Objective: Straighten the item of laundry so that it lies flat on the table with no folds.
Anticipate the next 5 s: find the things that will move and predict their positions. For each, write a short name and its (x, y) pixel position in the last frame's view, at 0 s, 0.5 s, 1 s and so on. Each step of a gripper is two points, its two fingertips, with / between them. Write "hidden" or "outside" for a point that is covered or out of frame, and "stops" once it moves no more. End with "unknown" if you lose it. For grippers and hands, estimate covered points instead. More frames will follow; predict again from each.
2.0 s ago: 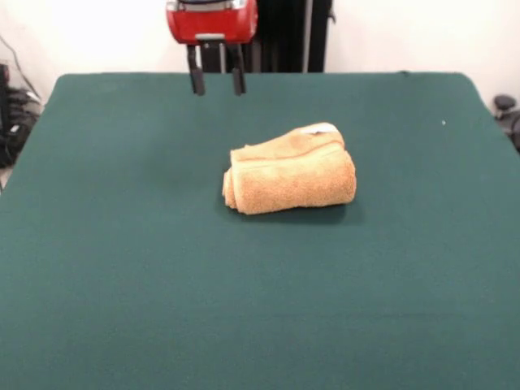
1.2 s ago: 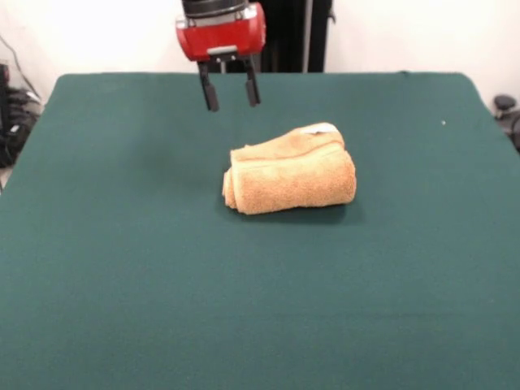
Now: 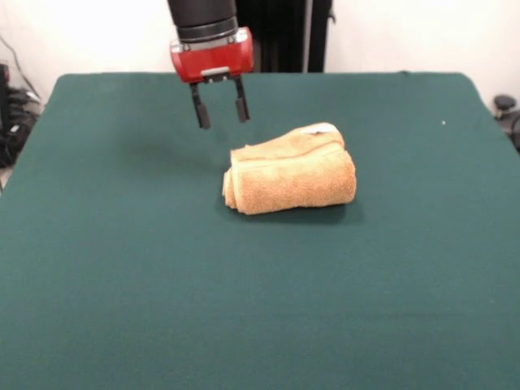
gripper: (244, 119)/(215, 124) (242, 127)/(214, 133) (253, 132)/(225, 139) (259, 138)/(230, 146) (266, 148)/(237, 156) (247, 160)/(217, 166) (232, 160)/(203, 165) (226, 155)/(198, 160) (217, 151)/(190, 156) (236, 145)/(210, 152) (256, 141)/(230, 150)

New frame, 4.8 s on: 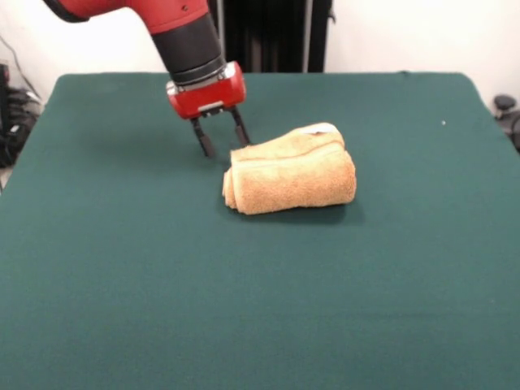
gripper: (250, 143)/(224, 151) (259, 141)/(233, 150) (261, 141)/(235, 150) (268, 144)/(242, 154) (270, 145)/(245, 154) (272, 144)/(246, 154) (259, 142)/(233, 151) (263, 143)/(236, 152) (270, 143)/(244, 153) (270, 144)/(244, 153) (281, 146)/(256, 157)

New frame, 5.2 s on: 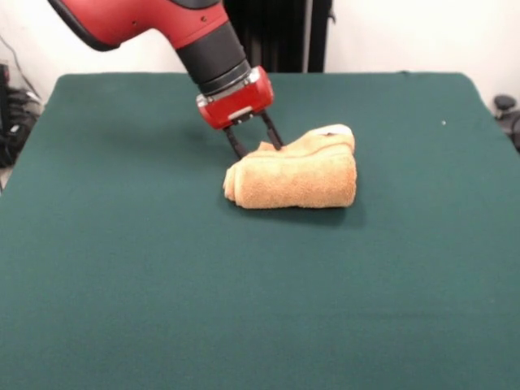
orange towel: (296, 171) (296, 171) (297, 174) (305, 179) (305, 177) (292, 155) (267, 115) (253, 89) (235, 120) (221, 115) (205, 111)
gripper: (281, 146)/(256, 157) (281, 146)/(257, 157) (280, 149)/(261, 158) (293, 154)/(293, 155) (289, 147)/(289, 148) (260, 101)/(260, 101) (241, 39)/(241, 39) outside outside outside outside

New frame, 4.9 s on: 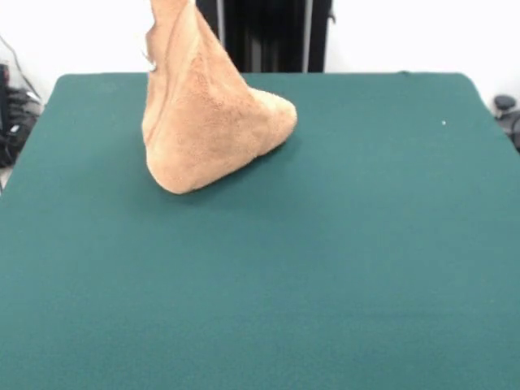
orange towel: (203, 110) (219, 112) (260, 117) (270, 127) (268, 128) (296, 114) (324, 180) stops
gripper: outside outside outside outside outside outside outside outside (428, 10)/(428, 10) (314, 72)/(314, 72) (269, 96)/(269, 96)

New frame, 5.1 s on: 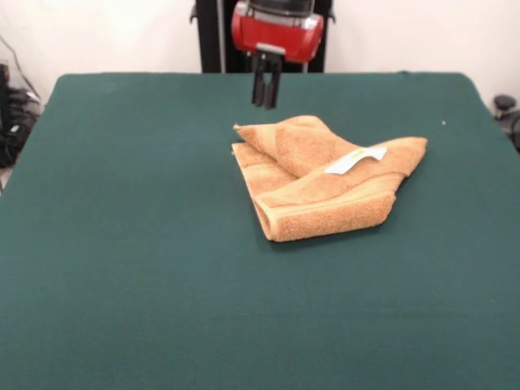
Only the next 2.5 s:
gripper: (266, 106)/(266, 106) (271, 138)/(271, 138) (276, 150)/(276, 150) (288, 167)/(288, 167) (288, 173)/(288, 173) (293, 179)/(293, 179)

